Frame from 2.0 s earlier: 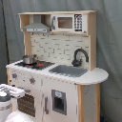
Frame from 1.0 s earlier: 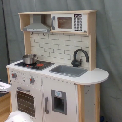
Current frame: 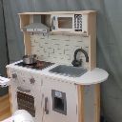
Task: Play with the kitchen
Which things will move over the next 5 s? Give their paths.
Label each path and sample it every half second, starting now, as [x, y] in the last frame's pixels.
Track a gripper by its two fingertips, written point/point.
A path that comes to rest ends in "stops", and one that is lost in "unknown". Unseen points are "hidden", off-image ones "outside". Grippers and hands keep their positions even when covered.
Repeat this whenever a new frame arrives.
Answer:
white robot gripper: [0, 76]/[10, 79] [6, 76]/[15, 78] [8, 75]/[16, 77] [11, 74]/[17, 76] [12, 75]/[16, 76] [12, 74]/[16, 76] [12, 74]/[16, 77] [12, 74]/[16, 77] [13, 73]/[15, 78] stops

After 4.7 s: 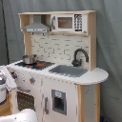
white robot gripper: [13, 73]/[15, 78] [13, 73]/[15, 78] [13, 73]/[15, 78] [13, 71]/[15, 80] [12, 72]/[15, 82] [10, 73]/[13, 85] [8, 75]/[11, 87] [4, 71]/[8, 84] [1, 66]/[5, 79] [0, 63]/[3, 76] outside

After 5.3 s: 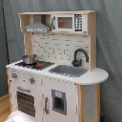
white robot gripper: outside outside outside [6, 53]/[5, 67] [11, 53]/[9, 67] [16, 53]/[13, 65] [19, 52]/[16, 63] [22, 50]/[19, 60] [23, 49]/[22, 58] [23, 49]/[22, 57] [22, 49]/[21, 58]

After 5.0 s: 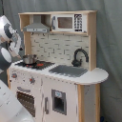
white robot gripper: [22, 49]/[21, 58] [23, 49]/[21, 57] [26, 49]/[24, 58] [28, 51]/[26, 59] [29, 52]/[27, 60] [29, 53]/[27, 60] [29, 53]/[27, 61] [30, 54]/[28, 61] [31, 54]/[28, 62] [31, 55]/[29, 62] [31, 56]/[29, 63]

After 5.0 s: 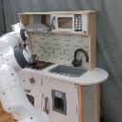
small steel pot: [30, 59] [30, 59] [30, 59] [30, 59] [28, 58] [26, 56] [25, 54] [25, 52] [28, 51] [32, 51] [36, 51]
white robot gripper: [31, 56]/[29, 63] [30, 57]/[28, 63] [27, 59]/[26, 63] [27, 59]/[27, 61] [26, 58]/[26, 60] [24, 55]/[24, 57] [23, 52]/[22, 54] [22, 50]/[22, 52] [25, 49]/[24, 51] [29, 49]/[28, 51] [33, 48]/[33, 51]

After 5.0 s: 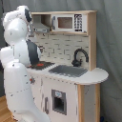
small steel pot: [36, 51] [40, 52] hidden hidden hidden hidden [59, 56] [63, 58] [66, 61] [67, 66] [66, 71]
white robot gripper: [33, 48]/[33, 51] [36, 49]/[36, 52] [40, 51]/[39, 53] [44, 52]/[43, 54] [47, 53]/[47, 55] [51, 54]/[50, 56] [55, 55]/[54, 58] [59, 58]/[58, 60] [62, 62]/[61, 64] [63, 66]/[62, 68] [64, 71]/[63, 73]

